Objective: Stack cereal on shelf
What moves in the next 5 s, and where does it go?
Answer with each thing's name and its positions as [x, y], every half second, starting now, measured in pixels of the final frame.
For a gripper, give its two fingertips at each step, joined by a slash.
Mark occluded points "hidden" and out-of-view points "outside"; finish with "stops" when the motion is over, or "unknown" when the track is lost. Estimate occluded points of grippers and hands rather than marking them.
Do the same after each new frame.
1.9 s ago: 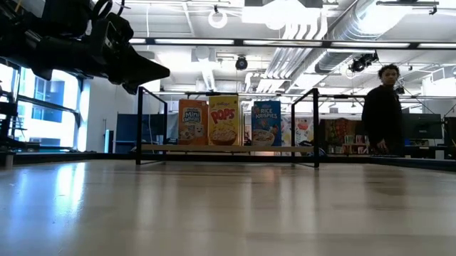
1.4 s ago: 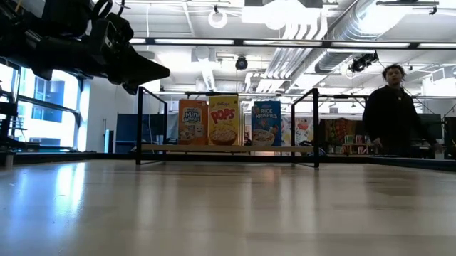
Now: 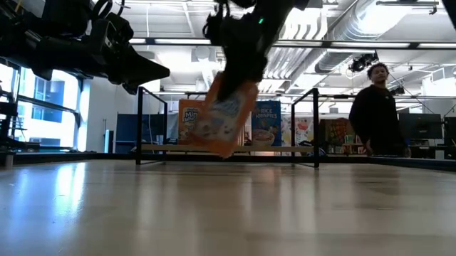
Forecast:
orange Mini-Wheats cereal box: [224, 115] [203, 128] [190, 135] [187, 134] [187, 134] [187, 134] [187, 134] [186, 127] [184, 117] [188, 119] [190, 120]
robot's left gripper: [170, 72]/[170, 72] [170, 73]/[170, 72] [170, 74]/[170, 74] [171, 71]/[171, 71] [179, 72]/[176, 66] [194, 95]/[189, 88] [193, 107]/[186, 106] [189, 111]/[183, 110] [187, 93]/[184, 93] [190, 97]/[189, 98] [188, 96]/[186, 99]
robot's right gripper: [220, 115]/[224, 118] [198, 127]/[201, 128] [182, 119]/[189, 121] [220, 103]/[220, 103] [252, 95]/[253, 96] [259, 99]/[259, 99] stops

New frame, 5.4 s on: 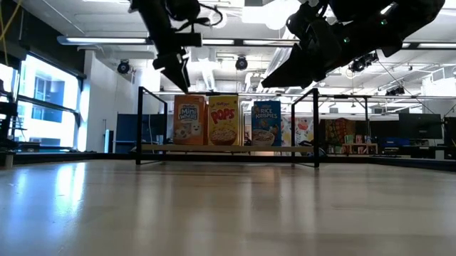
blue Rice Krispies cereal box: hidden hidden hidden hidden hidden hidden hidden [93, 108] [170, 124] [200, 132] [199, 134]
robot's left gripper: [189, 87]/[187, 91] [184, 84]/[182, 84] [142, 63]/[142, 62] outside outside outside outside [134, 82]/[136, 79] [191, 104]/[192, 102] [194, 111]/[195, 108] [194, 113]/[196, 108]
robot's right gripper: [260, 99]/[260, 100] [255, 89]/[255, 89] [261, 74]/[261, 74] [262, 81]/[262, 81] [264, 76]/[264, 76] [265, 74]/[265, 74] [265, 74]/[265, 74] [265, 74]/[265, 74] [264, 77]/[264, 77] stops

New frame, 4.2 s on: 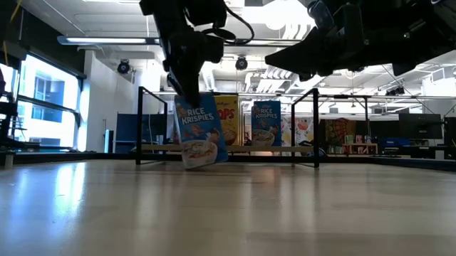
blue Rice Krispies cereal box: [200, 131] [199, 133] [199, 134] [199, 134] [199, 134] [199, 134] [214, 119] [234, 100] [252, 90] [265, 115] [268, 120]
robot's left gripper: [194, 110]/[196, 108] [194, 111]/[195, 108] [194, 113]/[196, 107] [199, 62]/[199, 51] [181, 42]/[178, 34] [154, 57]/[153, 54] [149, 66]/[148, 63] [148, 73]/[148, 72] [148, 73]/[148, 73] [148, 72]/[148, 72] [150, 68]/[150, 68]
robot's right gripper: [264, 76]/[264, 76] [263, 78]/[263, 78] [262, 79]/[262, 79] [259, 82]/[259, 82] [237, 62]/[237, 71] [203, 97]/[206, 102] [200, 125]/[203, 128] [202, 113]/[203, 115] [256, 85]/[255, 86] [263, 105]/[263, 106] [261, 111]/[261, 111]

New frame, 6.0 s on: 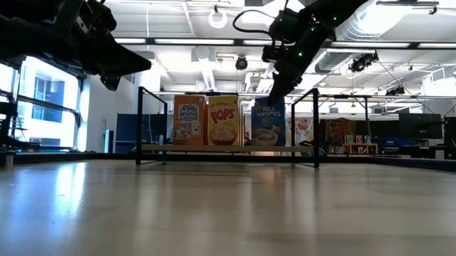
robot's left gripper: [151, 65]/[151, 65] [151, 65]/[151, 65] [154, 68]/[154, 68] [155, 70]/[155, 70] [153, 59]/[153, 59] [149, 63]/[149, 63] [144, 61]/[144, 61] [139, 72]/[139, 72] [127, 74]/[127, 74] [128, 81]/[128, 81] [128, 82]/[128, 82]
robot's right gripper: [267, 115]/[268, 114] [273, 95]/[275, 95] [282, 113]/[282, 113] [277, 107]/[278, 107] [279, 81]/[279, 81] [321, 70]/[321, 70] [343, 82]/[343, 82] [342, 91]/[342, 91] [342, 92]/[342, 92] stops

